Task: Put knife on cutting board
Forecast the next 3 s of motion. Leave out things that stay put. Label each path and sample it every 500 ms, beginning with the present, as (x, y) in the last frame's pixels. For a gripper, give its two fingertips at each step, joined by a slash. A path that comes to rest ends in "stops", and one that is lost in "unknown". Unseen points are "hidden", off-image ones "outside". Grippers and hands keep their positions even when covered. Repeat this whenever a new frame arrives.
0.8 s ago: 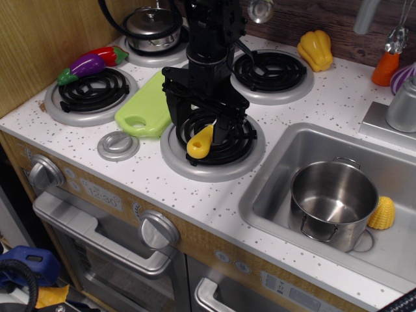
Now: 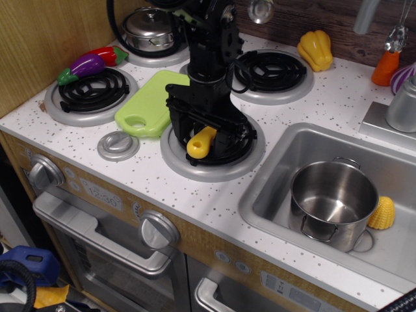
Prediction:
toy knife with yellow handle: (218, 123) (218, 123) (211, 118) (187, 105) (154, 87) (148, 86) (145, 85)
black robot gripper: (181, 138)/(221, 154) (191, 138)/(219, 148) (185, 133)/(209, 143) (160, 118)/(181, 129) (124, 96)/(143, 107) (119, 95)/(136, 107) (116, 95)/(133, 107)

